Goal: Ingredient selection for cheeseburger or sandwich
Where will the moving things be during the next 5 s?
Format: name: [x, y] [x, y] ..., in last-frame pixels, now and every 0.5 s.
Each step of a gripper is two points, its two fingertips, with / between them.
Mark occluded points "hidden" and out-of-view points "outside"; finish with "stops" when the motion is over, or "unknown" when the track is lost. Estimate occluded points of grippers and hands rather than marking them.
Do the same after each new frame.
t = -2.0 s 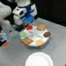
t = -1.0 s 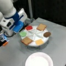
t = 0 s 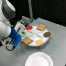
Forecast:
bread slice: [27, 41] [27, 41] [27, 41] [27, 41] [27, 41] [27, 41] [27, 41] [27, 41] [26, 40] [26, 39] [25, 38]
gripper: [19, 42]/[24, 34] [20, 45]/[25, 37] [23, 46]/[27, 39] [25, 47]/[28, 39] [25, 47]/[29, 39] [24, 47]/[28, 39] [24, 45]/[27, 39] [23, 42]/[24, 41] [23, 41]/[23, 40] [23, 40]/[24, 39] [21, 38]/[22, 36]

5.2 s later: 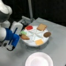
bread slice: [24, 37] [28, 43] [33, 49] [37, 55] [39, 58] [41, 61] [41, 63] [41, 64] stops
gripper: [21, 37]/[21, 36] [20, 43]/[21, 41] [25, 51]/[26, 49] [33, 55]/[33, 53] [35, 58]/[36, 56] [38, 61]/[39, 60] [38, 62]/[38, 60] [38, 65]/[40, 57] outside/[39, 56] [35, 60]/[40, 49] [34, 46]/[41, 37]

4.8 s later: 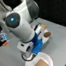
green lettuce slice: hidden hidden [23, 34] [23, 34] [23, 34] [23, 34] [23, 34] [23, 34] [23, 37] [24, 39] [26, 40]
red tomato slice: [30, 28] hidden hidden hidden hidden hidden hidden hidden [26, 30] [25, 31] [24, 33]
bread slice: [42, 27] [42, 27] [42, 27] [42, 27] [42, 27] [42, 27] [42, 27] [42, 27] [38, 27] [36, 27] [33, 27]
brown burger patty: [47, 35] [47, 35] [47, 35] [47, 35] [47, 35] [47, 35] [47, 35] [47, 34] [47, 32] [45, 30] [44, 29]
yellow cheese slice: hidden hidden [39, 42] [39, 42] [39, 42] [39, 42] [40, 42] [40, 42] [43, 40] [45, 38] [46, 37]
gripper: [35, 52]/[41, 42] [32, 38]/[39, 31] [29, 31]/[36, 26] [31, 31]/[37, 26] [32, 34]/[38, 29] [32, 35]/[37, 30] [33, 37]/[38, 32] [33, 38]/[38, 32] [34, 38]/[37, 32] [36, 38]/[35, 32] [38, 38]/[34, 33]

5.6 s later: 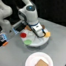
green lettuce slice: [28, 42] [27, 42] [26, 41] [26, 41] [25, 40] [25, 40] stops
red tomato slice: [23, 35] [23, 34] [24, 34] [24, 33] [24, 32] [25, 32] stops
bread slice: [30, 27] [31, 27] [32, 27] hidden hidden hidden hidden hidden [35, 26] stops
brown burger patty: [42, 27] [42, 28] [43, 28] [44, 28] [44, 29] [45, 29] stops
yellow cheese slice: [47, 35] [47, 35] [47, 36] [46, 37] [46, 37] [46, 38] stops
gripper: [38, 37]/[34, 33] [38, 37]/[34, 33] [37, 38]/[35, 32] [36, 37]/[36, 32] [36, 37]/[35, 32] [34, 33]/[33, 28] [29, 33]/[31, 27] [21, 35]/[27, 29] [18, 39]/[25, 33] [18, 40]/[24, 34] [17, 41]/[22, 34]

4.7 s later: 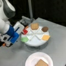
green lettuce slice: [25, 40] [25, 40] [25, 40] [25, 40] [25, 40] [25, 40] [25, 40] [25, 40] [25, 40] [25, 39] [30, 43]
gripper: [18, 41]/[23, 34] [17, 42]/[22, 34] [19, 42]/[23, 34] [20, 43]/[23, 35] [20, 43]/[24, 36] [21, 44]/[24, 36] [22, 42]/[24, 38] [24, 40]/[25, 39] [24, 39]/[24, 39] [23, 39]/[23, 38] [27, 42]/[27, 41]

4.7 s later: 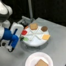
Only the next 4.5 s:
green lettuce slice: [24, 39] [34, 45] [41, 54] [43, 59] [43, 62] [44, 63] [44, 63] [44, 64] [46, 61] [46, 61]
gripper: [23, 39]/[23, 39] [32, 45]/[32, 45] [40, 54]/[41, 54] [42, 60]/[42, 59] [43, 63]/[43, 63] [43, 63]/[43, 63] [43, 63]/[43, 63] [43, 64]/[43, 63] outside/[42, 61] outside/[41, 59]

